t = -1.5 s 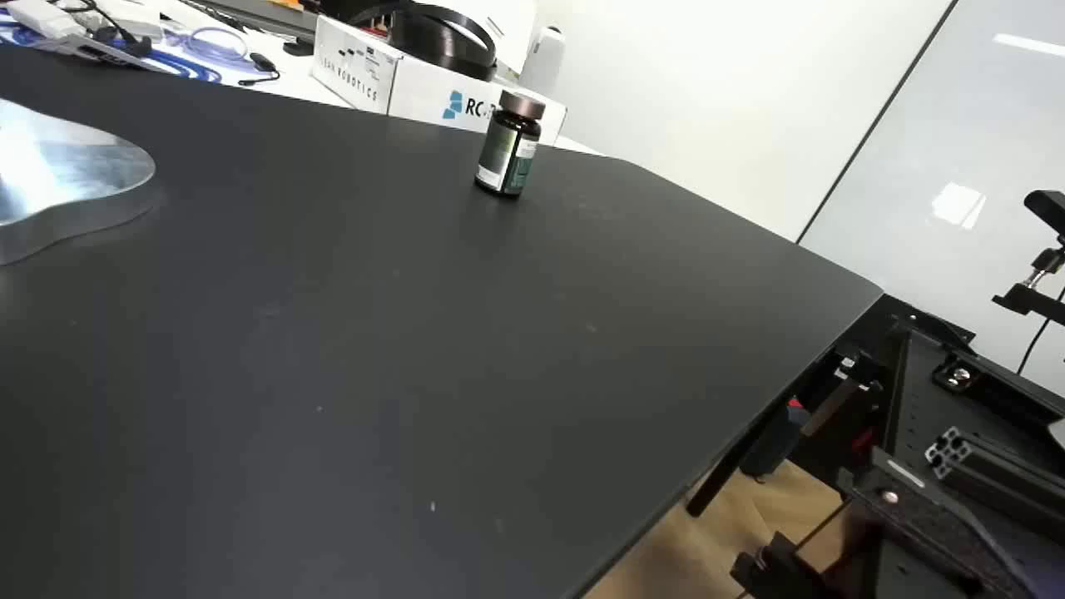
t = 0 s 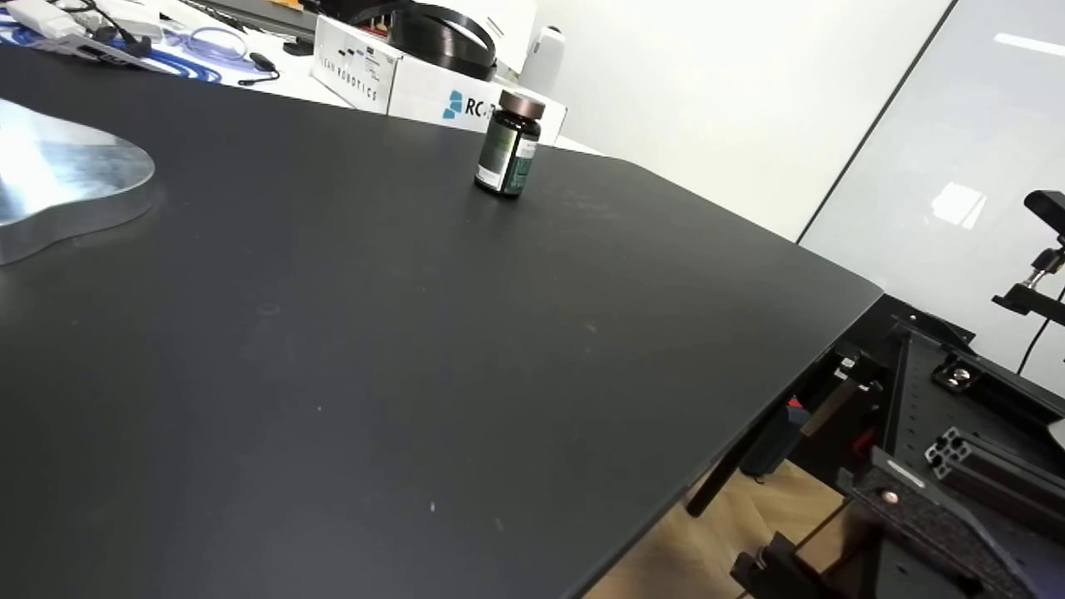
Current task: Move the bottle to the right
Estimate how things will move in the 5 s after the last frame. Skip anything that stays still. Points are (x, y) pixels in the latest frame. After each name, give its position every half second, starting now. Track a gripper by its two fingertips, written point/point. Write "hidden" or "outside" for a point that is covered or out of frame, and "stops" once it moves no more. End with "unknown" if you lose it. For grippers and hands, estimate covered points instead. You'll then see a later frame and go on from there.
dark green bottle with copper cap: (509, 145) (509, 145) (509, 145) (510, 144) (512, 137) (514, 131) (602, 104) (725, 121) (792, 169) (795, 208) (795, 231)
black robot gripper: outside outside outside (513, 44)/(553, 66) (513, 64)/(549, 81) (514, 84)/(545, 95) (602, 64)/(630, 69) (727, 84)/(754, 89) (796, 135)/(824, 142) (798, 176)/(828, 183) (796, 196)/(828, 205)

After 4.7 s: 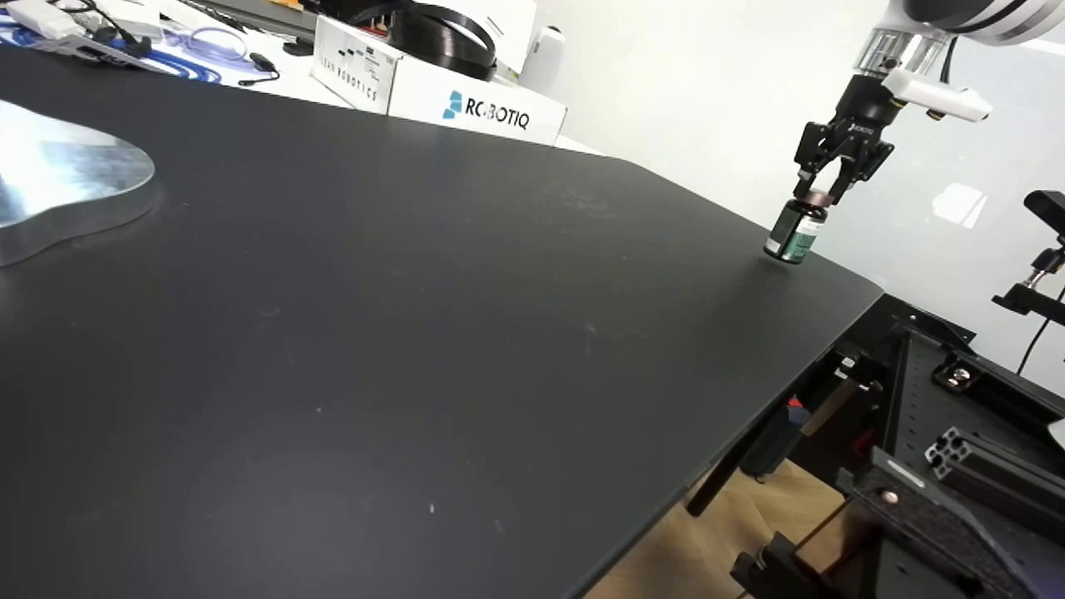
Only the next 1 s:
black robot gripper: (799, 195)/(830, 203) (794, 190)/(829, 201) (805, 98)/(854, 115)

